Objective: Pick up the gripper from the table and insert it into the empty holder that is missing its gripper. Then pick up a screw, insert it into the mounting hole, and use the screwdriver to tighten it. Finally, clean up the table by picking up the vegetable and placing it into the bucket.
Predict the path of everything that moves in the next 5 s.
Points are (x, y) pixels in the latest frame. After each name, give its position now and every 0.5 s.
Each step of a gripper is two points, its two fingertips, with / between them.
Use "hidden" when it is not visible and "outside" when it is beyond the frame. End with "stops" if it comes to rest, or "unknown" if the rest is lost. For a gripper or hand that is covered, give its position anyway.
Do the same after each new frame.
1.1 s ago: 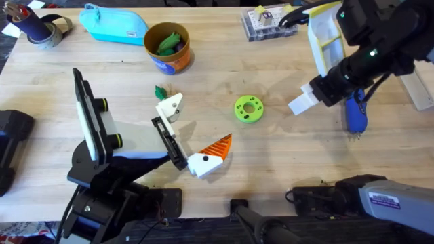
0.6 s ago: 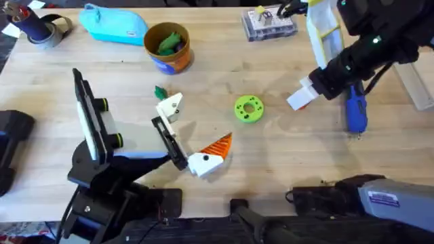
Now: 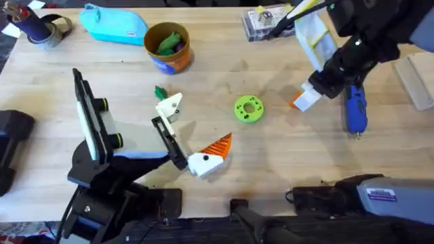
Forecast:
orange gripper finger: (298, 102) (298, 102) (298, 102) (299, 101) (299, 95) (298, 69) (270, 65) (226, 92) (203, 109) (195, 111) (192, 106)
robot's right gripper: (302, 103)/(322, 84) (303, 108)/(310, 99) (305, 105)/(310, 98) (307, 101)/(313, 94) (309, 97)/(309, 97) (307, 66)/(307, 66) (279, 63)/(279, 63) (235, 91)/(235, 91) (215, 113)/(215, 113) (208, 108)/(208, 108) (204, 101)/(204, 101)

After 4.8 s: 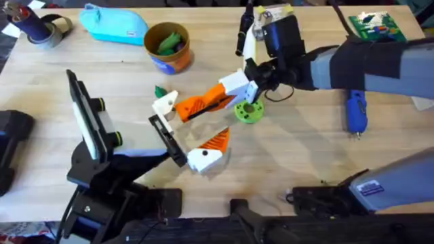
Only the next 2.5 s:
orange gripper finger: (192, 108) (191, 104) (187, 103) (179, 104) stops
robot's right gripper: (206, 104)/(206, 104) (204, 101)/(204, 101) (200, 100)/(200, 100) (189, 100)/(189, 100) (187, 98)/(188, 99) (185, 95)/(187, 100)

